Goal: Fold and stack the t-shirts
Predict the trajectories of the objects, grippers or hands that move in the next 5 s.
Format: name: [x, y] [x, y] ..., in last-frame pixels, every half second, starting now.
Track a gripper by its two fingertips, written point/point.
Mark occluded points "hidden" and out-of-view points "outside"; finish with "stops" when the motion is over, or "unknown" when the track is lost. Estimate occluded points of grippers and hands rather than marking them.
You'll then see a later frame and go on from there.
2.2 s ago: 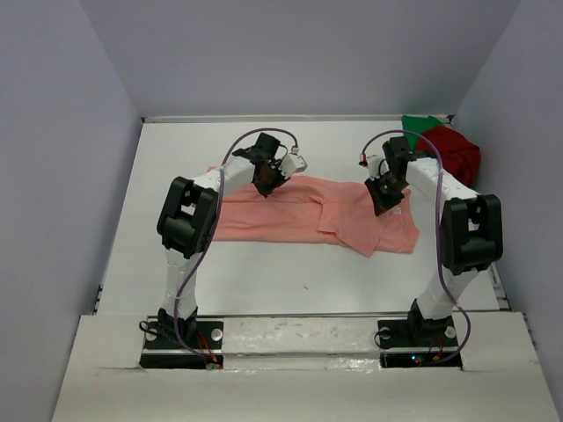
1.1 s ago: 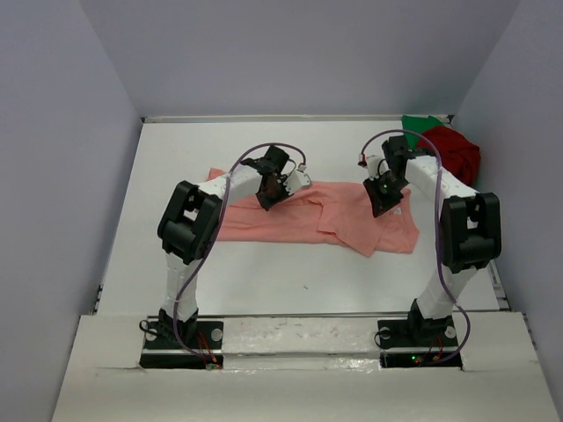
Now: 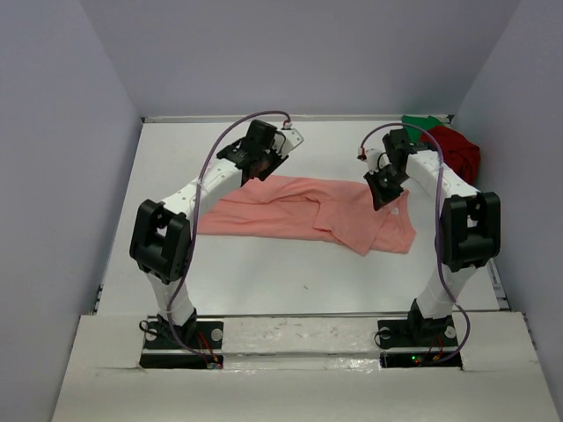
robot's left gripper: [259, 162]/[266, 169] [208, 173]/[208, 173] [212, 173]/[216, 174] [209, 174]/[217, 177] [209, 167]/[217, 169] [211, 166]/[218, 169] [212, 169]/[218, 171] [213, 171]/[219, 173] [214, 175]/[216, 176] stops

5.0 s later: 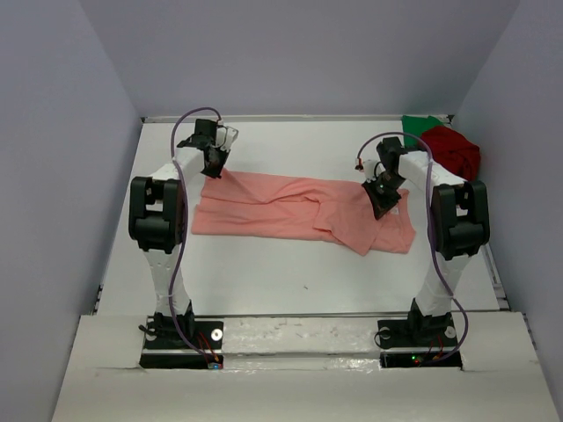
pink t-shirt: [303, 208] [303, 208] [303, 208] [303, 209] [303, 209] [303, 209] [303, 209] [303, 208] [297, 204] [292, 201] [294, 200]
robot's left gripper: [216, 175]/[216, 175] [209, 171]/[209, 171] [205, 174]/[205, 174] [206, 182]/[206, 182] [197, 181]/[204, 186] [189, 152]/[189, 152] [217, 182]/[217, 182] [218, 199]/[218, 199] [215, 210]/[215, 210] [223, 237]/[223, 237] [230, 218]/[230, 218]
robot's right gripper: [377, 218]/[377, 218] [377, 218]/[377, 218] [378, 218]/[378, 218] [378, 218]/[378, 218] [379, 218]/[379, 218] [384, 208]/[384, 208] [378, 219]/[378, 219] [374, 217]/[374, 217] [368, 198]/[368, 198] [358, 177]/[358, 177] [360, 166]/[360, 166]

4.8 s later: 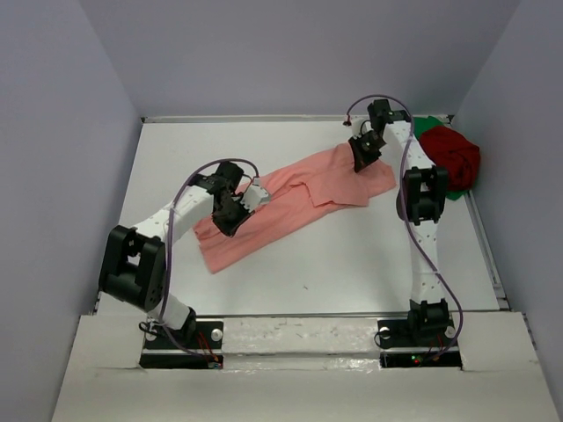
pink t-shirt: [294, 200] [294, 200] [294, 200] [294, 200] [287, 196] [273, 192] stops
robot's left gripper: [234, 235]/[234, 235] [221, 199]/[221, 199] [198, 188]/[198, 188] [193, 190]/[193, 190] [193, 191]/[193, 191] [175, 196]/[175, 196] [176, 192]/[176, 192] [168, 192]/[168, 192] [155, 193]/[155, 193] [148, 192]/[148, 192] [143, 193]/[143, 193]
robot's right gripper: [356, 171]/[356, 171] [367, 165]/[367, 165] [353, 188]/[353, 188] [347, 190]/[347, 190] [351, 172]/[351, 172] [321, 162]/[321, 162] [328, 142]/[329, 141] [297, 167]/[297, 167] [269, 221]/[269, 221] [260, 232]/[260, 232] [255, 243]/[255, 243]

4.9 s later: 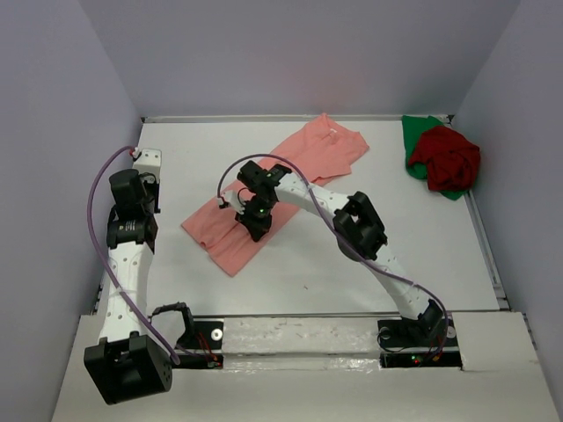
pink t-shirt: [272, 193] [277, 207] [284, 214] [294, 214] [303, 210] [310, 209] stops
robot's left gripper: [143, 193]/[143, 193] [144, 193]/[144, 193] [147, 192]/[147, 192] [151, 191]/[151, 191] [156, 192]/[156, 192] [158, 193]/[158, 193] [160, 194]/[160, 194] stops
robot's right gripper: [254, 242]/[254, 242] [269, 256]/[269, 256] [287, 264]/[287, 264] [308, 258]/[308, 258] [327, 254]/[327, 254] [339, 252]/[339, 252] [316, 204]/[316, 204] [335, 163]/[335, 163] [328, 163]/[328, 163] [330, 167]/[330, 167] [325, 163]/[325, 163]

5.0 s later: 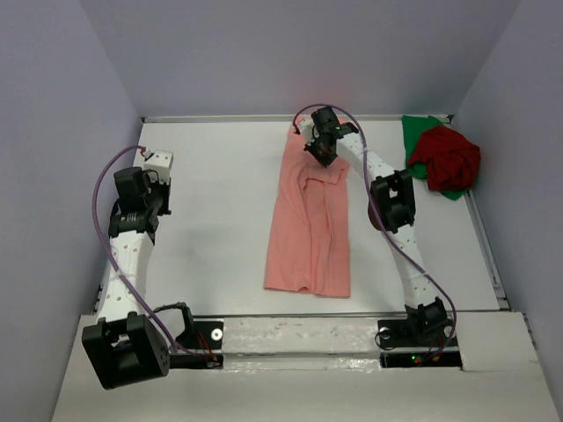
pink t-shirt: [312, 209] [311, 207] [309, 199] stops
robot's left gripper: [163, 196]/[163, 196] [164, 200]/[164, 200] [161, 202]/[161, 202] [161, 204]/[161, 204] [162, 197]/[162, 197] [232, 185]/[232, 185] [250, 218]/[251, 219] [245, 214]/[255, 222] [254, 221]/[263, 224] [259, 227]/[263, 228] [261, 241]/[267, 243]
robot's right gripper: [325, 163]/[325, 163] [322, 161]/[322, 161] [314, 154]/[314, 154] [309, 153]/[309, 153] [318, 141]/[318, 141] [341, 145]/[341, 145] [352, 220]/[355, 217] [349, 242]/[357, 236] [346, 243]/[354, 238] [340, 247]/[341, 247] [338, 251]/[343, 249]

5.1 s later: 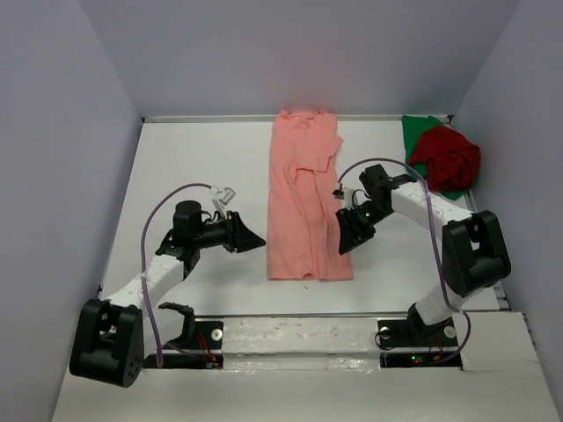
pink t-shirt: [307, 197] [307, 197] [307, 197] [307, 197] [307, 196] [308, 194] [310, 188] stops
robot's left gripper: [262, 240]/[265, 241] [263, 196]/[263, 196] [279, 201]/[279, 201] [284, 198]/[284, 198] [291, 196]/[291, 196] [292, 185]/[292, 185] [294, 176]/[294, 176] [285, 170]/[285, 170] [267, 142]/[280, 151] [260, 212]/[263, 213] [268, 229]/[270, 229]
robot's right gripper: [339, 253]/[345, 250] [335, 232]/[335, 232] [329, 206]/[329, 206] [326, 208]/[326, 208] [324, 200]/[324, 200] [325, 193]/[325, 193] [325, 178]/[325, 178] [331, 173]/[331, 173] [335, 163]/[348, 154] [352, 228]/[365, 222] [353, 238]/[365, 232]

